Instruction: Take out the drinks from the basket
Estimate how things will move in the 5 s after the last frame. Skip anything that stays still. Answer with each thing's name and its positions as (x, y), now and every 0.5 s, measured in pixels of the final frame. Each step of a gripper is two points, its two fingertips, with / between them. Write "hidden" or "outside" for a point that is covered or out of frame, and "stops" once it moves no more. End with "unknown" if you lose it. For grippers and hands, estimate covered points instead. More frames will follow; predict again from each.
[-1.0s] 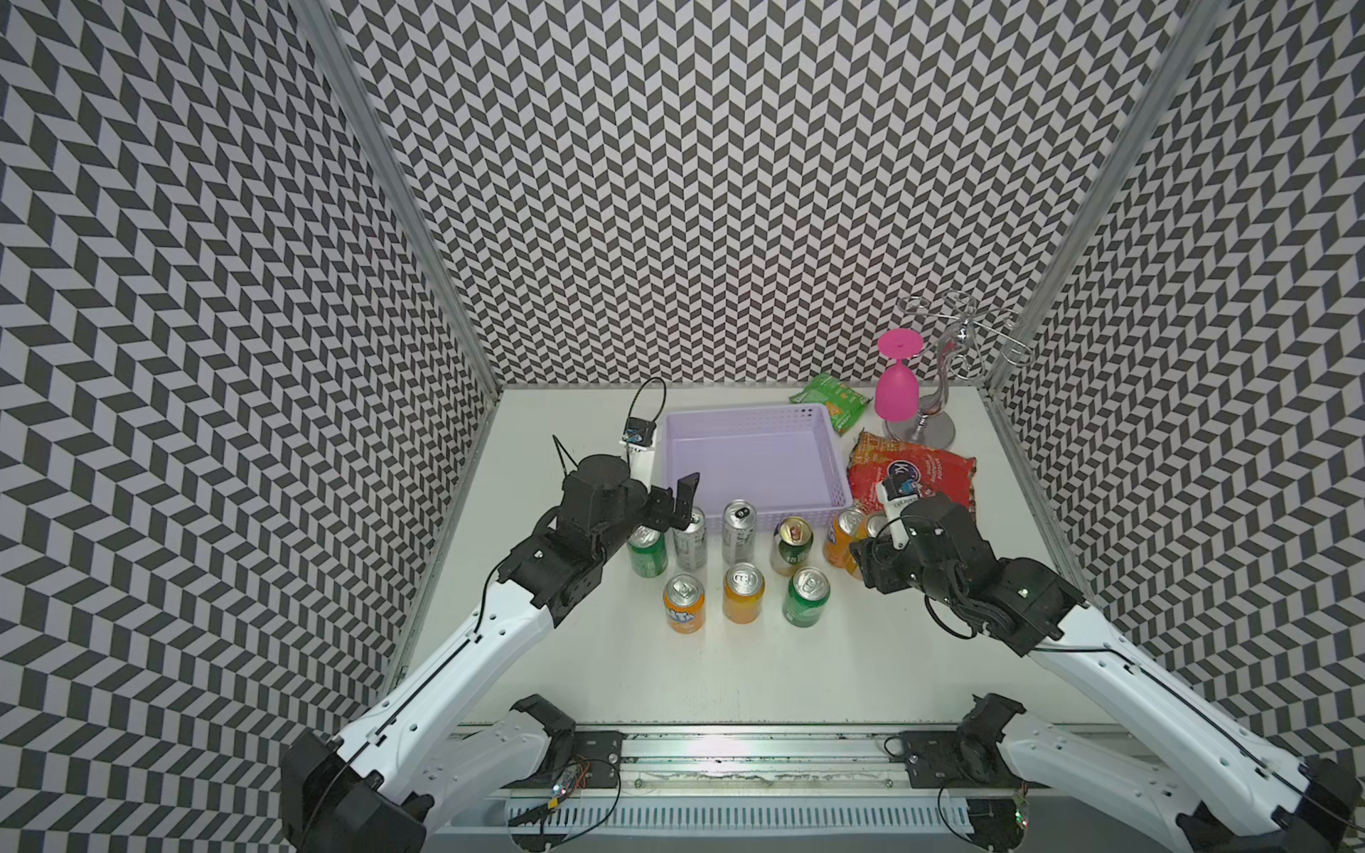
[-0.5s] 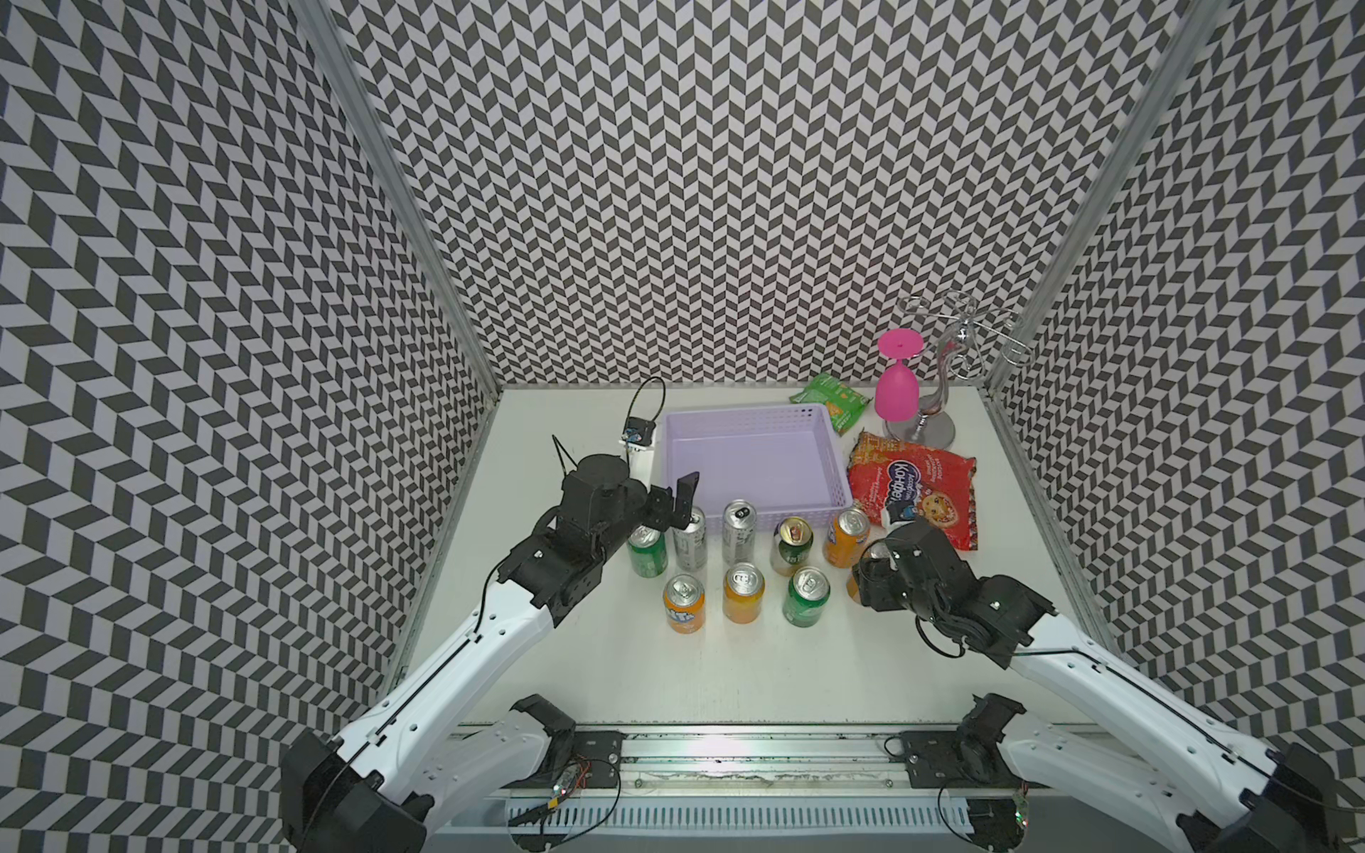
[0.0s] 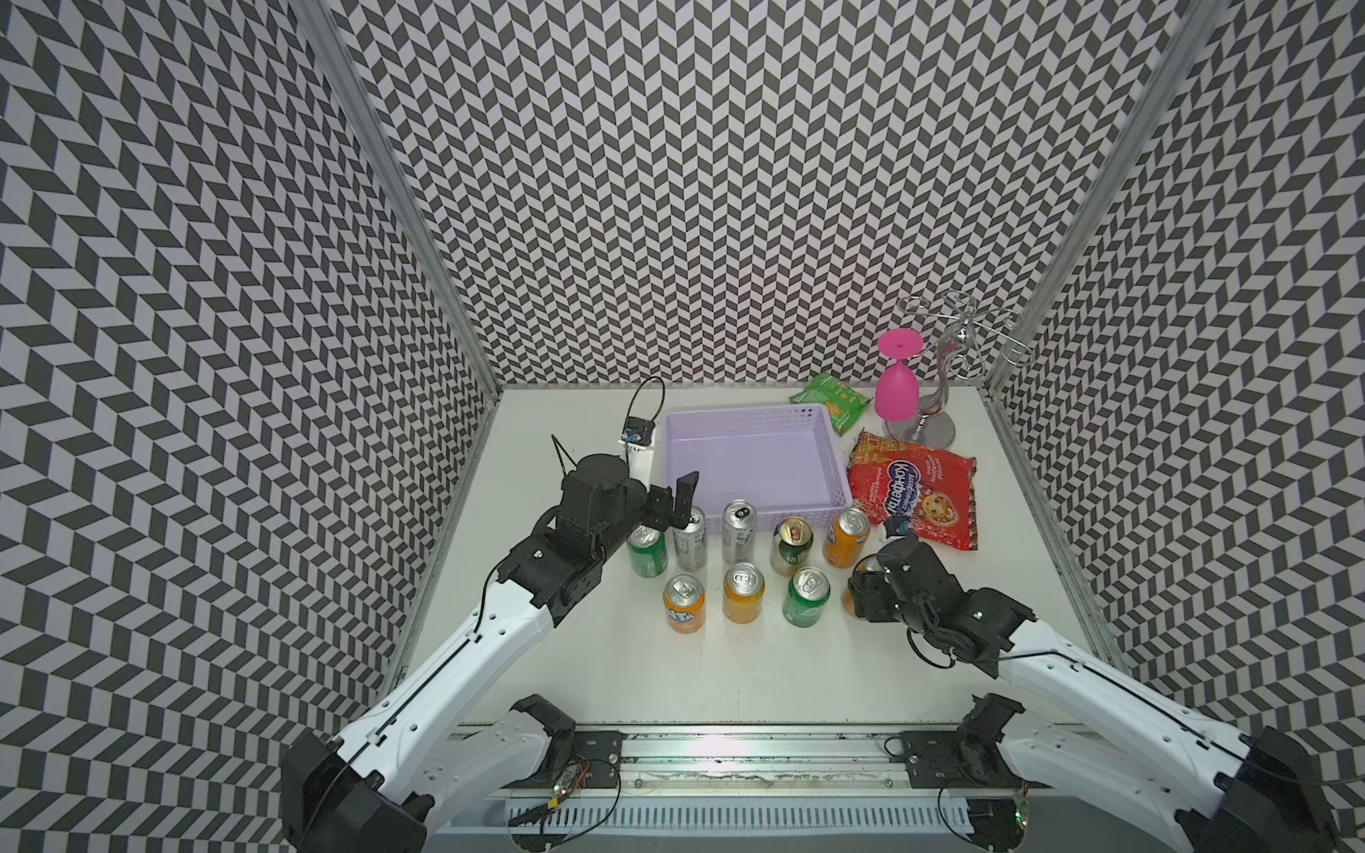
robot's left gripper: (640, 459)/(696, 475) (640, 459)/(695, 475) (637, 457)/(694, 474) (623, 451)/(682, 465) (570, 465)/(633, 464) (528, 492)/(591, 477) (499, 517)/(559, 492) (483, 519)/(542, 490) (487, 524)/(545, 498) (510, 517)/(567, 503) (535, 501)/(590, 497)
robot's right gripper: (851, 583)/(889, 583) (849, 588)/(888, 588) (841, 577)/(889, 577) (841, 546)/(896, 545) (871, 477)/(929, 478) (928, 456)/(989, 468) (925, 487)/(980, 501) (909, 491)/(963, 495) (903, 481)/(956, 482) stops

